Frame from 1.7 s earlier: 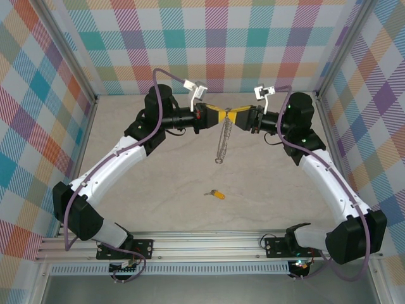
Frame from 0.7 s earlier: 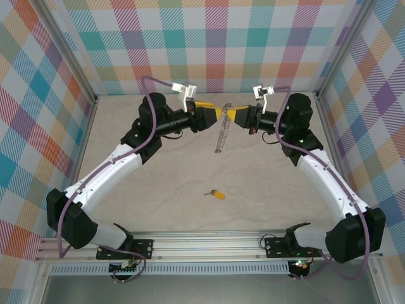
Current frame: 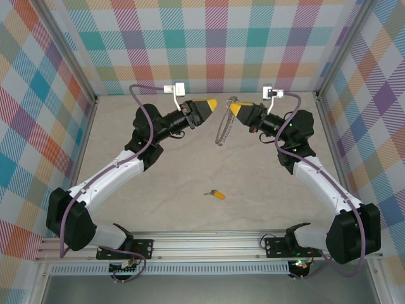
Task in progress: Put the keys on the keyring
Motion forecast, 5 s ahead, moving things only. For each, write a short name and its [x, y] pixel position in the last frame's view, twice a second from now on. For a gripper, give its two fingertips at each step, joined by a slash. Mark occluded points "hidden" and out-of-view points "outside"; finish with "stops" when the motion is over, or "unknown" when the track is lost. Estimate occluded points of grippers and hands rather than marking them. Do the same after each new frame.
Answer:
large metal keyring: [225, 122] [224, 125] [223, 128] [221, 127] [220, 128] [224, 129] [229, 131] [225, 133] [218, 135] [210, 137] [199, 141]
robot's left gripper: [213, 101]/[216, 102] [219, 104]/[221, 104] [220, 103]/[222, 104] [222, 103]/[223, 104] [223, 104]/[223, 104] [224, 109]/[224, 109] [225, 112]/[225, 112] [225, 111]/[225, 111] [224, 112]/[224, 112] [208, 113]/[208, 113] [196, 123]/[196, 123]
robot's right gripper: [232, 105]/[232, 105] [228, 106]/[228, 106] [226, 106]/[226, 106] [225, 106]/[225, 105] [225, 106]/[225, 106] [228, 109]/[231, 105] [247, 118]/[258, 117] [247, 122]/[261, 124] [242, 117]/[245, 115] [237, 138]/[243, 140] [229, 167]/[234, 169]

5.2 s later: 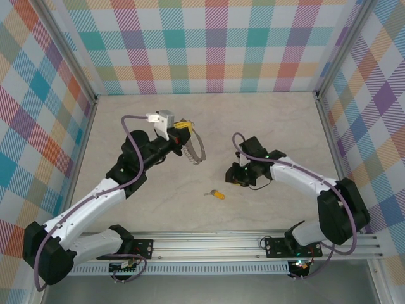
large metal keyring: [194, 144] [194, 148] [195, 149] [194, 150] [194, 151] [194, 151] [204, 146] [210, 144] [215, 143] [217, 146] [218, 145]
key with yellow tag: [215, 194] [215, 194] [215, 194] [216, 180] [216, 167] [216, 153] [222, 136] [225, 132] stops
robot's left gripper: [190, 124]/[190, 124] [186, 128]/[186, 128] [185, 130]/[185, 130] [184, 129]/[184, 129] [184, 130]/[184, 130] [186, 131]/[186, 131] [198, 125]/[198, 125] [212, 119]/[212, 119] [217, 124]/[217, 124] [220, 126]/[220, 126] [220, 125]/[220, 125]
robot's right gripper: [227, 180]/[232, 182] [218, 187]/[224, 190] [214, 187]/[219, 189] [214, 188]/[218, 190] [217, 189]/[217, 189] [217, 147]/[217, 147] [226, 126]/[226, 126] [229, 127]/[229, 127] [229, 122]/[229, 122] [228, 121]/[228, 121] [226, 121]/[226, 120]

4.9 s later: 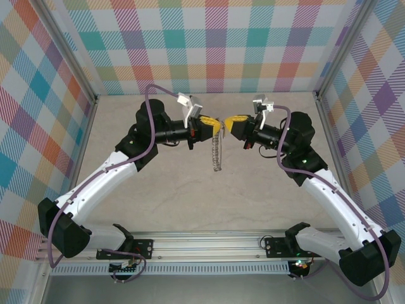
large metal keyring: [218, 145] [222, 145] [221, 145] [220, 145] [220, 145] [220, 143] [218, 142] [219, 138] [222, 134] [225, 129] [224, 128]
key with yellow tag: [224, 129] [224, 128] [227, 130] [227, 131] [226, 131] [227, 132] [225, 132] [226, 129] [228, 124] [230, 120] [230, 119]
robot's left gripper: [220, 126]/[220, 126] [222, 126]/[222, 126] [222, 126]/[223, 126] [222, 125]/[223, 126] [223, 125]/[223, 125] [222, 123]/[222, 123] [221, 121]/[221, 121] [220, 115]/[221, 115] [221, 112]/[222, 112] [225, 108]/[225, 108] [225, 106]/[225, 106]
robot's right gripper: [226, 121]/[226, 121] [226, 120]/[226, 120] [229, 122]/[229, 122] [228, 124]/[228, 124] [227, 123]/[227, 123] [229, 123]/[230, 123] [225, 127]/[225, 127] [236, 121]/[238, 119] [239, 107]/[241, 106] [234, 104]/[235, 103] [228, 110]/[228, 109]

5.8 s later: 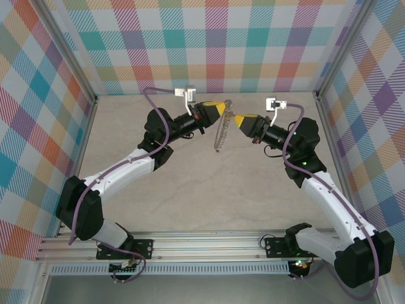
robot's right gripper: [236, 117]/[236, 117] [234, 117]/[236, 116] [229, 114]/[231, 113] [227, 116]/[227, 116] [226, 122]/[226, 122] [235, 111]/[237, 109] [231, 103]/[232, 102] [231, 102]/[231, 102] [230, 104]/[230, 103] [230, 106]/[230, 106] [226, 108]/[227, 108]

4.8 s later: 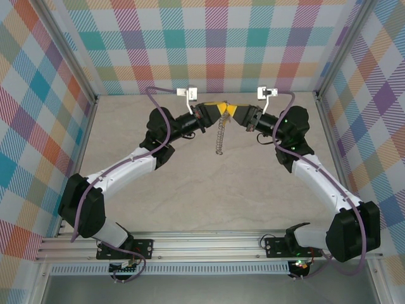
robot's left gripper: [226, 105]/[226, 105] [225, 104]/[225, 104] [221, 103]/[225, 105] [209, 89]/[215, 94] [218, 100]/[221, 102] [222, 103]/[223, 104] [223, 105]/[225, 107] [224, 108]/[225, 110] [225, 110]/[227, 111] [222, 108]/[225, 109] [223, 107]/[226, 108]

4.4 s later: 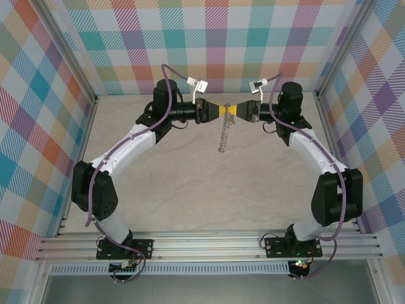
robot's left gripper: [222, 108]/[225, 110] [223, 107]/[225, 108] [226, 110]/[228, 111] [229, 110]/[229, 110] [229, 107]/[229, 107] [228, 107]/[228, 107] stops
robot's right gripper: [229, 110]/[229, 110] [229, 109]/[229, 109] [229, 109]/[229, 109] [231, 111]/[232, 111] [244, 109]/[251, 111] [234, 112]/[239, 114] [231, 116]/[234, 115] [230, 118]/[231, 117] [229, 119]/[229, 119] [226, 121]/[226, 121] [221, 122]/[221, 122]

